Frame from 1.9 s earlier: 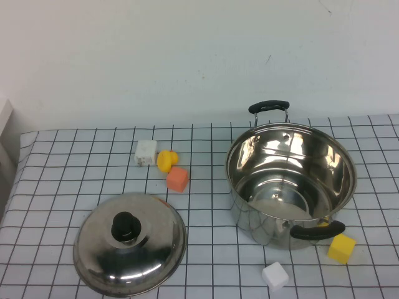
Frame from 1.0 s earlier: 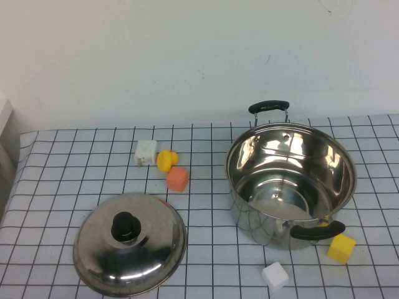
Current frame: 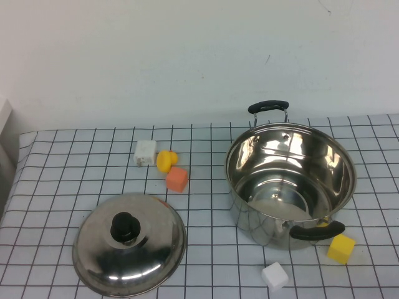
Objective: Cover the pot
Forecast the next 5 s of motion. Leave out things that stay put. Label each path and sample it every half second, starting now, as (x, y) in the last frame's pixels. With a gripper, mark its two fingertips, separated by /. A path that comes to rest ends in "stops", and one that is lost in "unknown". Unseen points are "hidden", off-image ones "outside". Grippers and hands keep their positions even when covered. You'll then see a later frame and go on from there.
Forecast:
steel pot lid with black knob: (130, 244) (130, 244) (130, 244) (130, 244) (130, 244) (130, 244) (130, 230) (129, 216) (185, 189) (241, 163) (277, 151)
robot's left gripper: outside outside (37, 131)/(37, 131) (99, 172)/(123, 175) (109, 201)/(139, 202) (118, 205)/(141, 205) (116, 216)/(132, 216) (112, 178)/(129, 178) (160, 87)/(177, 90) (259, 83)/(276, 88) (287, 105)/(303, 110)

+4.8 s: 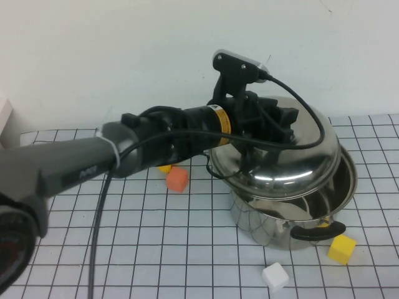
steel pot lid with black knob: (275, 148) (280, 155) (285, 162) (289, 166) (292, 165) (296, 165) (297, 159) (296, 154) (298, 164) (300, 167) (299, 168)
robot's left gripper: (281, 103)/(297, 108) (296, 114)/(312, 119) (291, 124)/(307, 129) (297, 116)/(313, 122) (304, 128)/(320, 135) (305, 128)/(321, 135) (304, 128)/(320, 136) (307, 112)/(323, 118) (306, 124)/(323, 130) (309, 129)/(325, 136) (309, 130)/(325, 137)

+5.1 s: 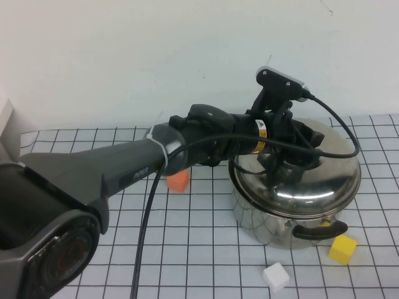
robot's left gripper: (309, 130)/(324, 138) (307, 132)/(322, 140) (310, 136)/(326, 142) (310, 136)/(326, 142) (316, 127)/(332, 134) (311, 122)/(327, 130) (310, 121)/(326, 129) (312, 124)/(328, 132) (311, 132)/(326, 140) (311, 133)/(326, 140) (314, 119)/(330, 127)

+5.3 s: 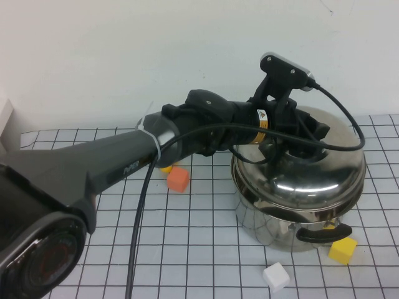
steel pot lid with black knob: (301, 158) (293, 174) stops
robot's left gripper: (314, 119)/(330, 127) (305, 137)/(320, 145) (303, 137)/(318, 145) (285, 98)/(314, 109) (276, 33)/(277, 33) (168, 91)/(168, 91) (103, 189)/(103, 189) (114, 203)/(114, 203) (73, 210)/(73, 210) (25, 264)/(25, 264) outside

